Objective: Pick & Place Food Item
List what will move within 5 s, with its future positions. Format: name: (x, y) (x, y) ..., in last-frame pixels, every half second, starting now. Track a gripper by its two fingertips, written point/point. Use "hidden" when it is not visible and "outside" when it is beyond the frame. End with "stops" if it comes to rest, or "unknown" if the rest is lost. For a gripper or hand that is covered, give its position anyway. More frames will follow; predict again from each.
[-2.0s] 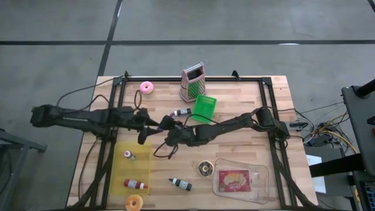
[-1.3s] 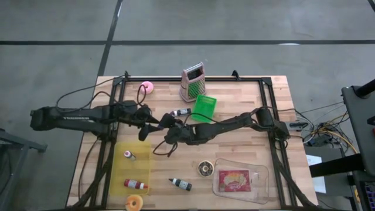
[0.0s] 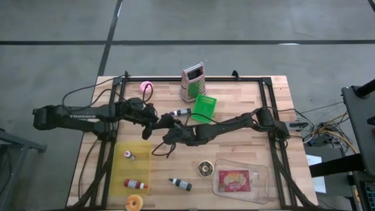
purple paint bottle: (162, 121) (160, 118) (157, 115) (157, 117) (161, 117) (168, 117) (169, 117) (169, 117) stops
robot's left gripper: (164, 123)/(164, 127) (164, 117)/(164, 121) (162, 117)/(162, 120) (162, 118)/(162, 122) (165, 118)/(165, 122) (172, 118)/(172, 121) (173, 118)/(173, 122) (174, 118)/(174, 122) (174, 118)/(174, 122) (174, 119)/(173, 122) (170, 119)/(170, 123)
robot's right gripper: (165, 117)/(163, 116) (165, 121)/(162, 113) (184, 129)/(181, 119) (172, 125)/(169, 117) (172, 117)/(169, 108) (174, 119)/(171, 111) (174, 120)/(172, 112) stops

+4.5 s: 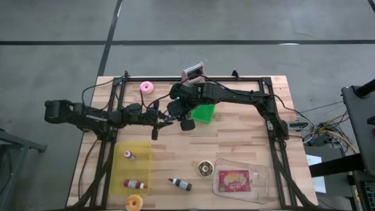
purple paint bottle: (168, 118) (166, 118) (154, 127) (146, 135) (140, 141) (138, 149) (138, 159) (135, 168) (133, 175) (133, 176) (135, 172)
robot's left gripper: (174, 119)/(173, 122) (170, 119)/(170, 123) (159, 128)/(160, 132) (151, 135)/(151, 139) (144, 142)/(144, 146) (144, 149)/(143, 152) (141, 160)/(139, 164) (135, 172)/(133, 176) (128, 175)/(127, 179) (125, 179)/(124, 183) (126, 174)/(125, 182)
robot's right gripper: (173, 120)/(172, 116) (174, 122)/(171, 113) (168, 134)/(163, 125) (163, 155)/(158, 145) (164, 158)/(159, 149) (164, 158)/(160, 148) (165, 158)/(161, 148) (167, 158)/(163, 149) stops

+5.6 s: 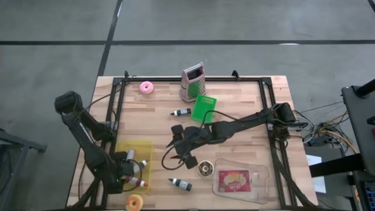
robot's left gripper: (128, 171)/(126, 181) (143, 153)/(143, 164) (144, 128)/(148, 138) (149, 124)/(151, 134) (154, 118)/(155, 127) (156, 115)/(158, 123) (156, 106)/(160, 114) (156, 96)/(160, 102) (153, 89)/(158, 95) (151, 90)/(155, 95) (147, 88)/(152, 93)
robot's right gripper: (171, 158)/(167, 148) (174, 148)/(171, 139) (170, 146)/(168, 136) (172, 143)/(169, 133) (199, 139)/(196, 129) (204, 136)/(202, 126) stops

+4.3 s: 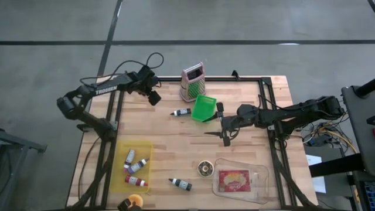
pink frosted donut: hidden hidden (146, 87) (147, 87) (147, 87) (148, 85) (156, 85) (165, 93) (167, 108) (169, 119) (173, 123)
robot's left gripper: (152, 90)/(156, 95) (149, 89)/(154, 94) (145, 88)/(150, 93) (146, 88)/(150, 93) (147, 90)/(149, 93) (147, 89)/(148, 89) (153, 86)/(153, 86) (165, 99)/(165, 99) (165, 112)/(165, 112) (164, 123)/(164, 123) (169, 126)/(169, 126)
robot's right gripper: (204, 133)/(202, 123) (204, 133)/(202, 123) (204, 133)/(202, 123) (204, 133)/(202, 123) (204, 133)/(202, 123) (204, 133)/(202, 123) (204, 133)/(202, 123) (204, 134)/(202, 124) (201, 123)/(198, 113) (189, 121)/(185, 113) (187, 121)/(183, 112)

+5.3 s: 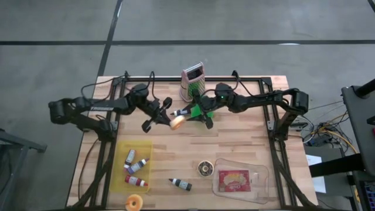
pink frosted donut: (178, 123) (180, 121) (181, 120) (181, 120) (180, 121) (180, 122) (180, 120) (182, 116) (189, 109) (197, 103) (200, 102)
robot's left gripper: (173, 125)/(173, 125) (176, 124)/(176, 124) (176, 123)/(176, 123) (177, 122)/(177, 122) (177, 122)/(177, 122) (174, 121)/(173, 123) (171, 112)/(169, 117) (170, 107)/(169, 111) (169, 106)/(169, 111) (169, 106)/(169, 111) (167, 98)/(168, 102)
robot's right gripper: (186, 120)/(182, 111) (186, 124)/(183, 115) (185, 124)/(181, 115) (183, 123)/(180, 114) (181, 121)/(181, 120) (181, 121)/(181, 121) (181, 121)/(181, 121) (182, 115)/(182, 115) (192, 106)/(192, 106) (200, 102)/(200, 101) (203, 101)/(203, 101)

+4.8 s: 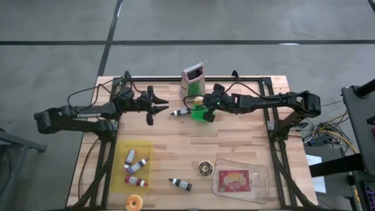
pink frosted donut: (200, 101) (201, 102) (202, 102) (203, 105) (202, 107) (201, 109) (201, 110) (202, 108) stops
robot's left gripper: (169, 103)/(169, 107) (162, 96)/(163, 101) (152, 97)/(153, 102) (151, 97)/(152, 102) (151, 96)/(152, 102) (151, 96)/(151, 101) (151, 96)/(151, 101) (151, 96)/(151, 101) (151, 96)/(151, 102) (152, 99)/(152, 104) (154, 107)/(154, 112)
robot's right gripper: (202, 101)/(203, 101) (205, 101)/(205, 101) (205, 101)/(205, 101) (204, 104)/(204, 104) (205, 108)/(205, 108) (202, 110)/(202, 110) (202, 111)/(202, 110) (203, 110)/(205, 105) (200, 107)/(203, 99) (198, 122)/(199, 113) (194, 147)/(193, 138)

